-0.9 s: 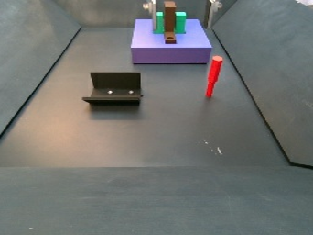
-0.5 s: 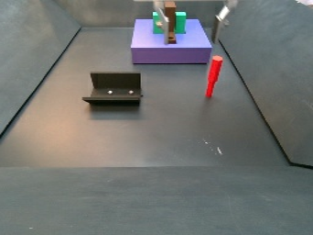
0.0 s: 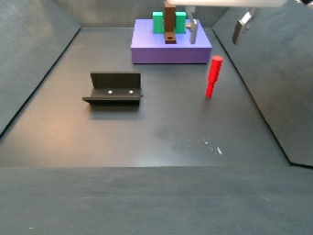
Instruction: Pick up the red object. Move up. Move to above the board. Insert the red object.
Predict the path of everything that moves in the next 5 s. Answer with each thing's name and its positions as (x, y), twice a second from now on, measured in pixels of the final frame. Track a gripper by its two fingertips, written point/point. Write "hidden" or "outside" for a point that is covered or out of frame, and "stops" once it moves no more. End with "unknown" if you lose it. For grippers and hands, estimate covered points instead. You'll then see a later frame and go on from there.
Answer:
red cylindrical peg: (214, 76) (214, 76) (214, 76) (213, 76) (216, 76) (218, 67) (221, 59) (227, 34) (236, 1) hidden hidden
gripper: (190, 41)/(231, 42) (193, 56)/(230, 58) (193, 70)/(229, 71) (204, 70)/(220, 71) (207, 70)/(223, 71) (208, 69)/(224, 70) (206, 63)/(223, 64) (215, 25)/(234, 26) outside outside outside

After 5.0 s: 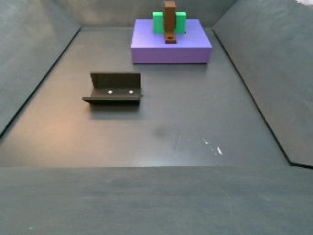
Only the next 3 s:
red cylindrical peg: hidden hidden (168, 2) (169, 6) (170, 11) (171, 16) (170, 23)
gripper: outside outside outside (159, 2)/(173, 2) (160, 10)/(173, 9) (163, 10)/(176, 10) (162, 16)/(176, 15)

